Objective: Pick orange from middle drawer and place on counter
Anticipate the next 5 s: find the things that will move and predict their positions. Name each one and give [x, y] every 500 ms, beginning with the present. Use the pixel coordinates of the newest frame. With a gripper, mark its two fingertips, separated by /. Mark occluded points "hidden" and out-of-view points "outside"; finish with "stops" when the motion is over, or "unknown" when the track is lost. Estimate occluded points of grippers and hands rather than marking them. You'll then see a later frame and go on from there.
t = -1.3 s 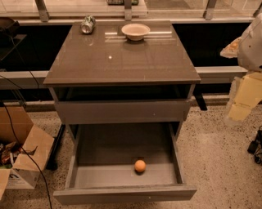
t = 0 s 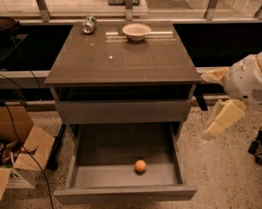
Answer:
robot gripper: [205, 137]/[202, 76] [194, 143]/[192, 88] [184, 150]/[183, 99] [169, 160]/[172, 114] [160, 164]/[166, 122] [154, 166]/[162, 127] [147, 168]/[157, 132] [139, 171]/[152, 139] [136, 173]/[149, 145] [135, 176]/[147, 151] [134, 175]/[144, 158]

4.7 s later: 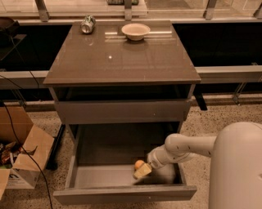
orange: [140, 166] [139, 167] [138, 165] [142, 152] [153, 138] [165, 111] [167, 91] [163, 75] [160, 60] [157, 56] [154, 53]
robot gripper: [134, 177]/[147, 153] [134, 174]/[143, 160] [133, 171]/[140, 160] [138, 159]/[144, 147] [148, 146]/[154, 131] [160, 120]/[165, 101] [162, 100]/[166, 82] [159, 84]/[163, 68] [156, 68]/[160, 55] [152, 64]/[158, 52] [149, 60]/[155, 49]

